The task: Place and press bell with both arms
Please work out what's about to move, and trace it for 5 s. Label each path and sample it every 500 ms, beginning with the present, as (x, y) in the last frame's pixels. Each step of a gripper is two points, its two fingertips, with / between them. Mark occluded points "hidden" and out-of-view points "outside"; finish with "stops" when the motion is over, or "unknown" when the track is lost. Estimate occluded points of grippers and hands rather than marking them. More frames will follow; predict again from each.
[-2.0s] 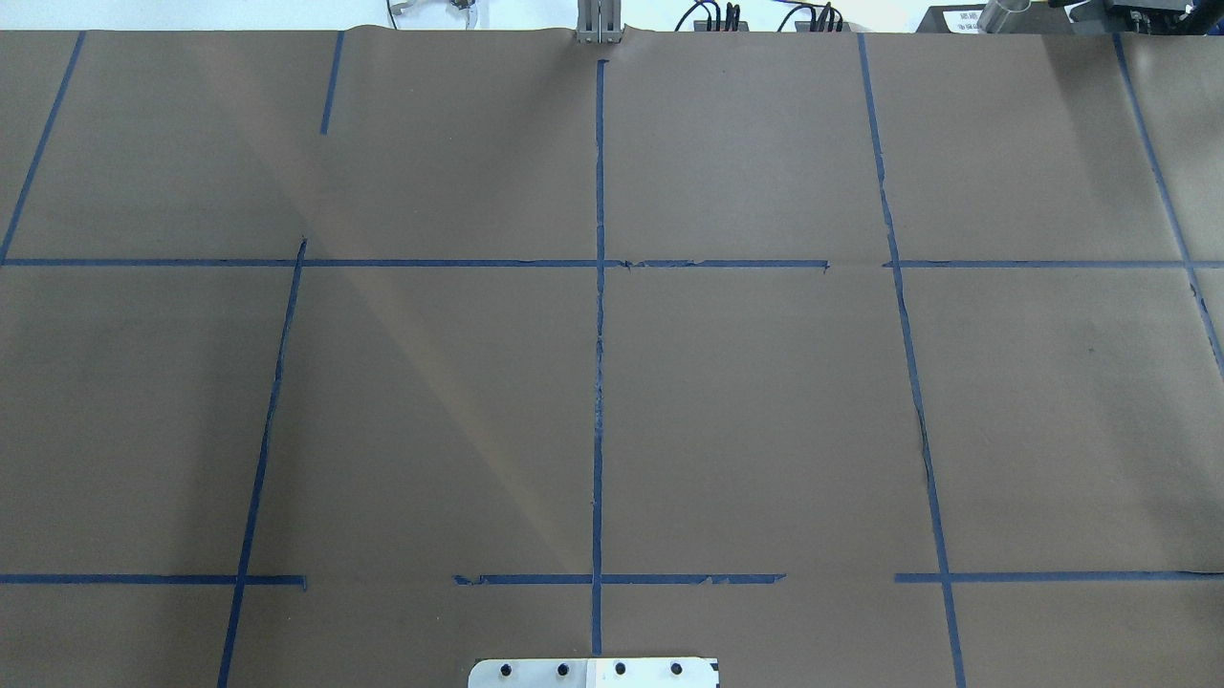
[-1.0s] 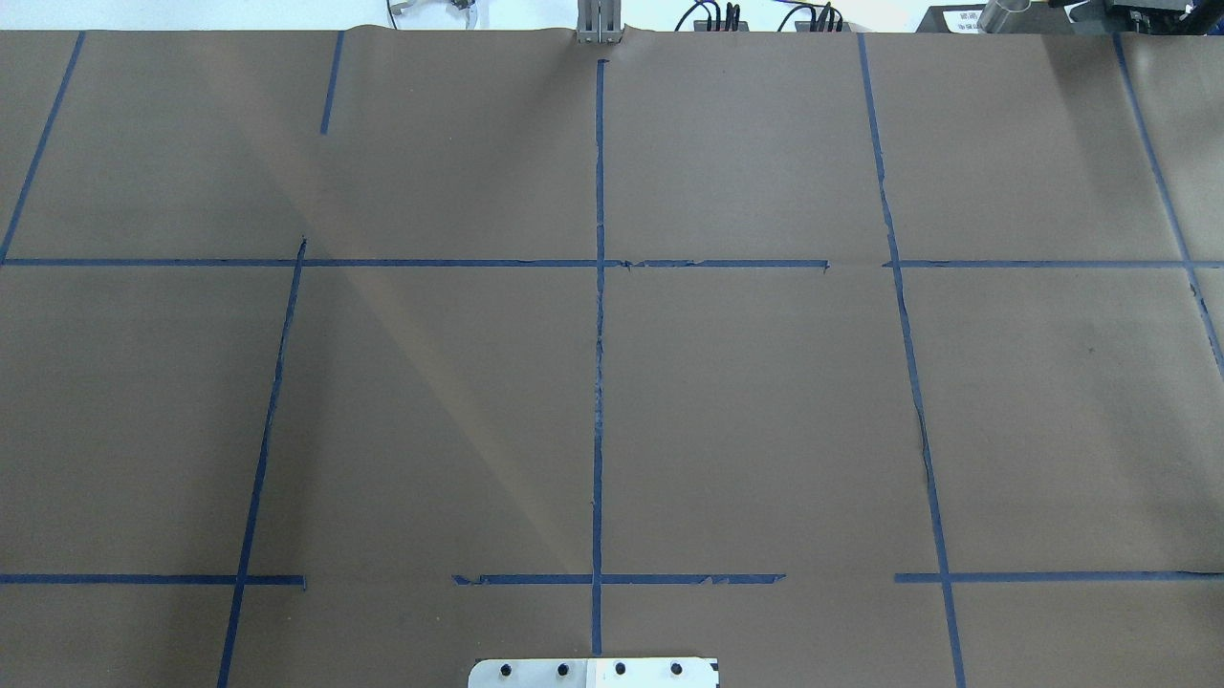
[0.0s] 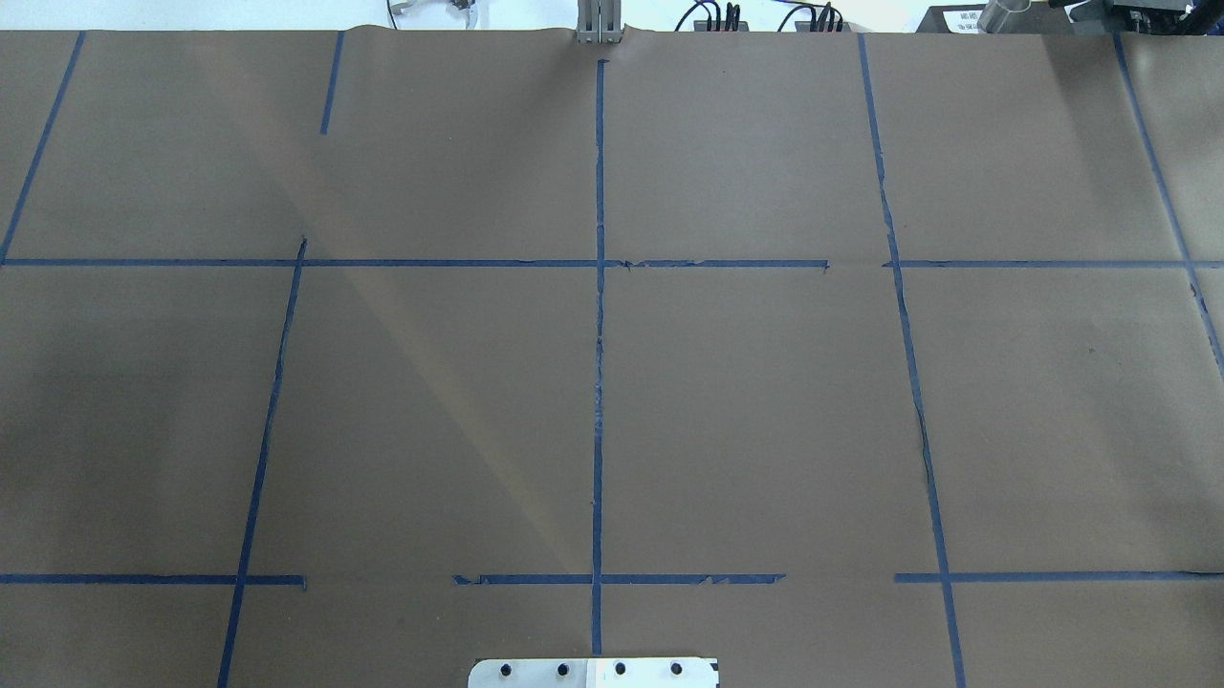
blue call bell: hidden hidden hidden hidden hidden hidden hidden hidden (208, 281) (422, 241) (551, 243)
robot's left gripper: outside outside outside outside outside outside outside outside/(1, 374) (147, 285)/(213, 287) (409, 241)/(465, 236) (537, 253)/(585, 247)

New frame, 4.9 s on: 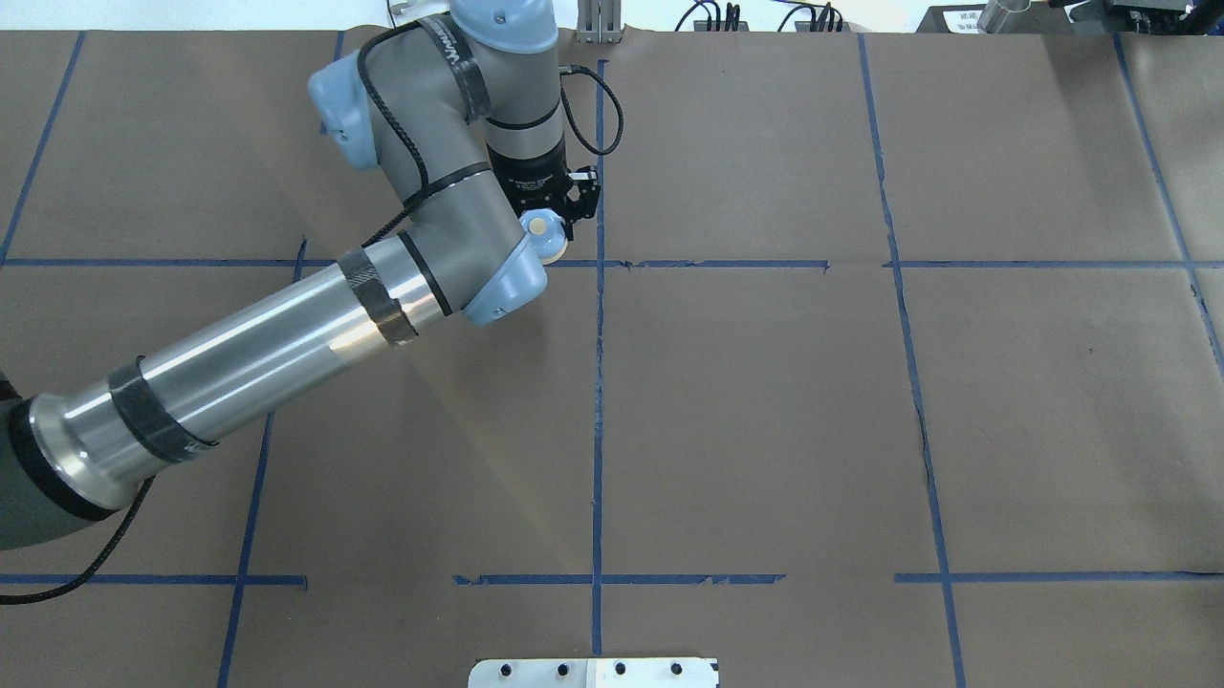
blue call bell: (541, 235) (585, 271) (589, 281) stops
robot's left gripper: (519, 246)/(568, 239) (566, 276)/(612, 271) (572, 284)/(620, 279) (555, 246)/(624, 239) (418, 203)/(490, 207) (173, 178)/(243, 196) outside outside outside stops
robot's right gripper: outside outside outside outside outside outside outside (1194, 273)/outside (909, 262)/(986, 259) (671, 270)/(743, 270) (581, 252)/(617, 256)

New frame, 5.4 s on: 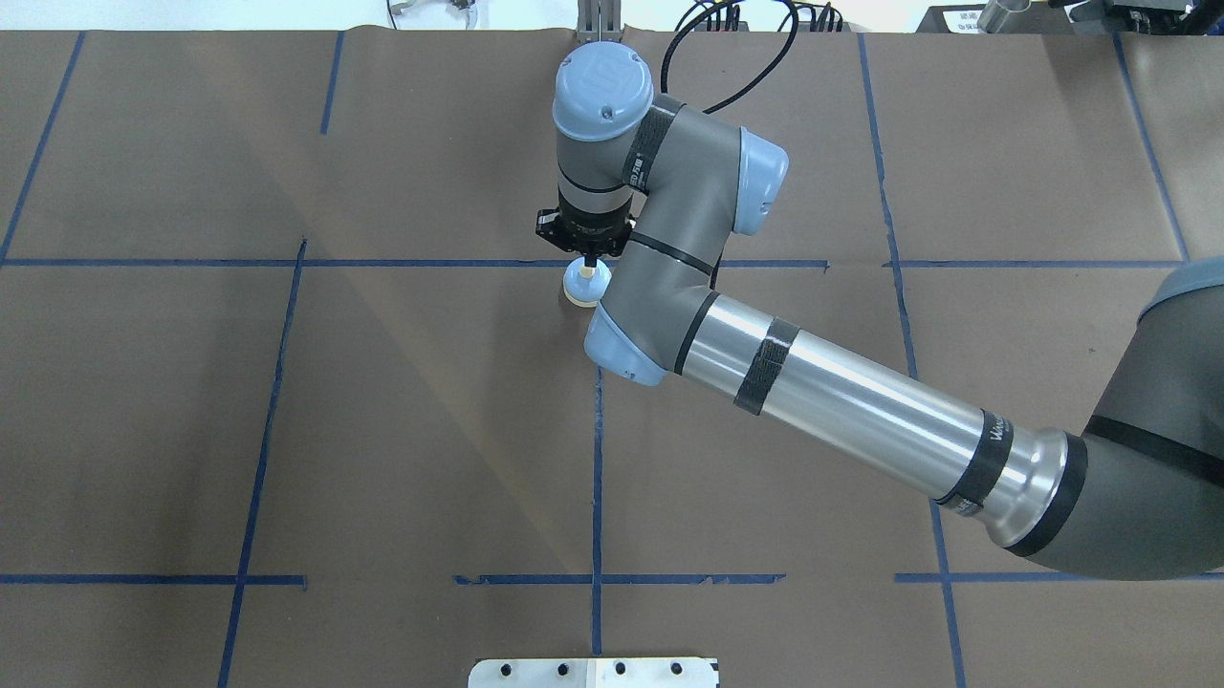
robot's right gripper: (587, 260)/(587, 260) (585, 268)/(585, 268) (587, 275)/(587, 275) (579, 238)/(579, 238) (630, 197)/(650, 200) (779, 156)/(847, 165) (1005, 168)/(1076, 158) outside outside outside outside

